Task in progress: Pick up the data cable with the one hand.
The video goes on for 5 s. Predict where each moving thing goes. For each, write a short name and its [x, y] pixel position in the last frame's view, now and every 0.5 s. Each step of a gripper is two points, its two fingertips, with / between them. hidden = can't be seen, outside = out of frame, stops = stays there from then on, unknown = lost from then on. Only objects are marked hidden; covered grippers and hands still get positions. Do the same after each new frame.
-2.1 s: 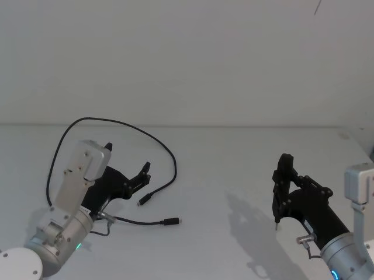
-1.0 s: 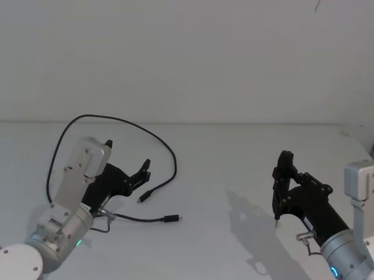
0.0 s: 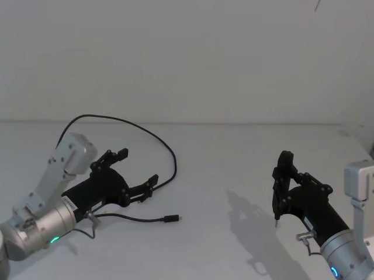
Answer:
black data cable: [113, 170] [113, 172] [113, 173] [113, 173] [113, 173] [113, 172] [113, 171] [113, 170] [122, 173] [130, 177] [136, 178]
left gripper: [127, 151]/[157, 177] [117, 172]/[139, 201] [116, 183]/[134, 213] [118, 192]/[133, 222] [119, 200]/[131, 231] [122, 205]/[130, 229] [125, 210]/[130, 225] [129, 214]/[129, 220] [141, 213]/[142, 220] [154, 213]/[155, 219] [164, 211]/[164, 217]

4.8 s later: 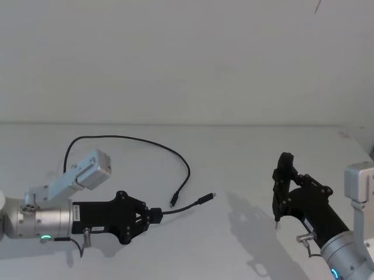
black voltage tester pen: [282, 187] [280, 178] [272, 159] [260, 150] [250, 153] [245, 156] [246, 155] [246, 153] stops
right gripper: [277, 173]/[289, 169] [276, 164]/[288, 160] [271, 143]/[282, 142] [259, 134]/[271, 133] [250, 136]/[261, 135] [245, 139]/[256, 138] [246, 138]/[256, 137] [247, 137]/[257, 135] stops

